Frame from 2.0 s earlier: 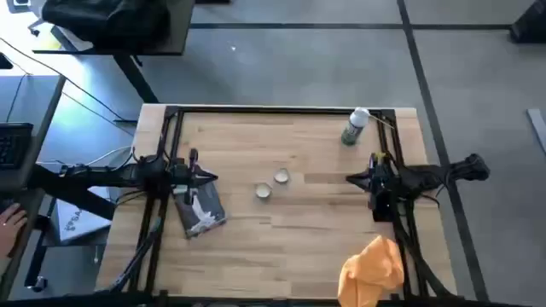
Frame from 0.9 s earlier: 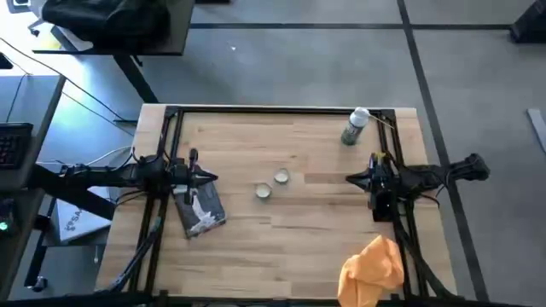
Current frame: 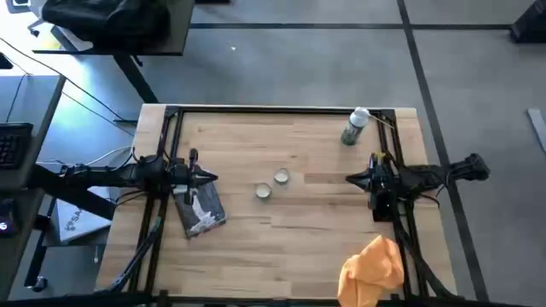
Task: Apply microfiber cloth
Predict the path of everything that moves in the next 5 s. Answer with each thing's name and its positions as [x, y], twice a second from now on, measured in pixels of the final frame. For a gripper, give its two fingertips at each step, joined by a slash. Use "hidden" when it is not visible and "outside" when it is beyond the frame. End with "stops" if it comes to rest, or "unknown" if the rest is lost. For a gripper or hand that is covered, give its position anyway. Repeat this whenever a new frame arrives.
orange microfiber cloth: [371, 272] [371, 272] [371, 272] [371, 272] [371, 272] [371, 272] [371, 272] [371, 272] [370, 272] [344, 258] [307, 216]
right gripper: [346, 177]/[346, 179] [346, 177]/[346, 179] [357, 163]/[357, 165] [354, 164]/[355, 166] [341, 177]/[342, 180] [344, 199]/[346, 202] [355, 224]/[362, 235] [357, 246]/[368, 259] [358, 252]/[362, 257] [342, 239]/[344, 242] [321, 204]/[322, 208]

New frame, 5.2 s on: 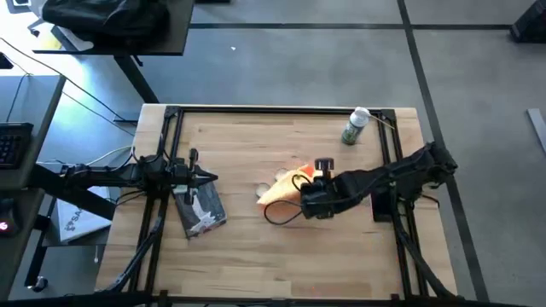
orange microfiber cloth: [291, 193] [292, 204] [291, 211] [290, 211] [290, 211] [290, 211] [295, 217] [306, 234] [308, 235] stops
left gripper: [218, 177]/[218, 178] [218, 177]/[218, 178] [218, 177]/[218, 178] [211, 169]/[211, 171] [215, 166]/[215, 167] [240, 169]/[240, 171] [263, 165]/[263, 167] [273, 155]/[273, 158] [276, 158]/[276, 161] [279, 162]/[279, 163] [280, 164]/[280, 165]
right gripper: [312, 186]/[313, 189] [313, 207]/[314, 210] [307, 214]/[309, 218] [303, 210]/[304, 216] [301, 206]/[302, 215] [302, 205]/[303, 212] [313, 215]/[314, 218] [334, 238]/[335, 241] [347, 224]/[352, 232] [360, 210]/[368, 222] [359, 205]/[367, 216]

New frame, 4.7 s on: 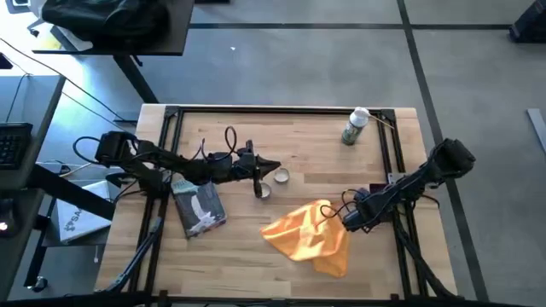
pink smartphone: [381, 203] [364, 201] [346, 200] [340, 204] [311, 188] [304, 183] stops
small round metal tin: [282, 177] [282, 177] [282, 177] [282, 177] [282, 177] [281, 177] [280, 184] [281, 194] [276, 193] [273, 191] [272, 190]
left gripper: [281, 163]/[281, 165] [280, 164]/[280, 166] [280, 165]/[280, 167] [278, 165]/[278, 166] [285, 155]/[284, 157] [294, 154]/[293, 156] [290, 170]/[289, 171] [289, 172]/[287, 174] [291, 166]/[289, 168] [295, 165]/[293, 167] [296, 172]/[294, 173]
right gripper: [365, 205]/[375, 218] [355, 205]/[361, 214] [345, 205]/[348, 211] [340, 210]/[342, 214] [317, 189]/[316, 197] [308, 180]/[305, 196] [307, 179]/[302, 198] [304, 180]/[299, 199] [299, 179]/[295, 198] [305, 179]/[301, 196] [313, 182]/[309, 196]

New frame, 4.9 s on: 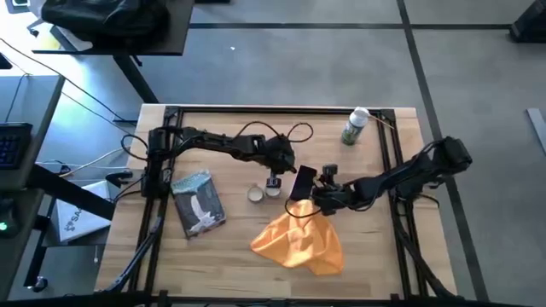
pink smartphone: [303, 183] [301, 182] [299, 182] [295, 182] [293, 183] [306, 181] [301, 181] [290, 181] [285, 176] stops
left gripper: [296, 171]/[294, 172] [296, 176]/[294, 178] [296, 181]/[294, 183] [296, 182]/[294, 184] [291, 167]/[289, 169] [276, 170]/[275, 172] [274, 170]/[273, 176] [276, 169]/[275, 179] [280, 165]/[279, 178] [282, 163]/[280, 176] [278, 165]/[276, 175]
right gripper: [314, 182]/[311, 196] [307, 182]/[304, 194] [301, 181]/[299, 192] [299, 182]/[299, 187] [300, 182]/[300, 187] [313, 181]/[313, 185] [306, 182]/[306, 186] [295, 183]/[295, 187] [290, 177]/[290, 181] [288, 172]/[286, 176] [291, 173]/[286, 178]

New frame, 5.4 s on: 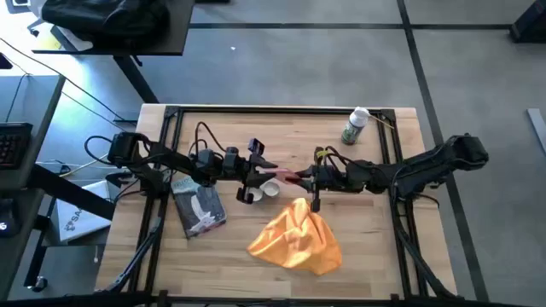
pink smartphone: [282, 175] [281, 172] [279, 170] [277, 168] [274, 169] [274, 170] [273, 169] [269, 165] [265, 161] [269, 152] [270, 153]
spray can with white cap: [355, 126] [355, 126] [355, 126] [355, 126] [355, 126] [355, 126] [353, 127] [342, 132] [331, 136] [315, 172] [318, 181]
left gripper: [278, 166]/[276, 175] [275, 163]/[274, 170] [272, 159]/[271, 166] [270, 158]/[269, 163] [270, 159]/[269, 165] [270, 160]/[270, 165] [270, 159]/[269, 164] [268, 154]/[267, 158] [265, 148]/[264, 151] [270, 137]/[270, 140] [271, 139]/[271, 142]
right gripper: [293, 173]/[286, 179] [302, 162]/[301, 172] [310, 150]/[315, 164] [326, 136]/[335, 151] [350, 120]/[359, 133] [353, 115]/[365, 126] [351, 117]/[362, 126] [343, 122]/[352, 131] [334, 126]/[341, 136] [323, 162]/[330, 170] [324, 171]/[332, 179]

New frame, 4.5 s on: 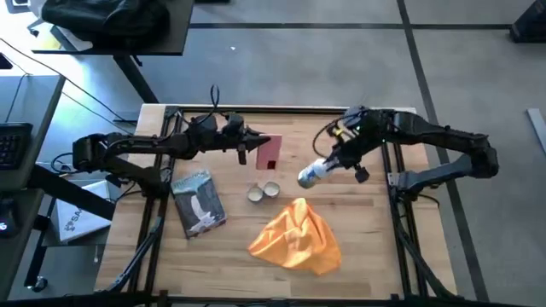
pink smartphone: [269, 152] [270, 153] [271, 154] [271, 155] [271, 155] [271, 155] [275, 155] [277, 153] [278, 149] [280, 145] [287, 141]
spray can with white cap: [315, 172] [318, 181] [321, 190] [321, 195] [317, 194] [315, 191] [315, 189] [314, 188] [311, 187] stops
left gripper: [270, 137]/[270, 140] [271, 139]/[271, 142] [272, 141]/[272, 144] [273, 142]/[272, 145] [273, 142]/[272, 145] [273, 142]/[272, 145] [277, 143]/[276, 145] [279, 141]/[278, 143] [279, 136]/[278, 139] [280, 133]/[280, 135] [288, 130]/[287, 133]
right gripper: [323, 162]/[330, 170] [324, 171]/[332, 179] [325, 180]/[333, 187] [324, 185]/[333, 193] [320, 185]/[328, 194] [315, 178]/[324, 190] [319, 176]/[326, 190] [320, 173]/[327, 187] [316, 168]/[323, 180] [312, 164]/[320, 174] [310, 165]/[318, 172]

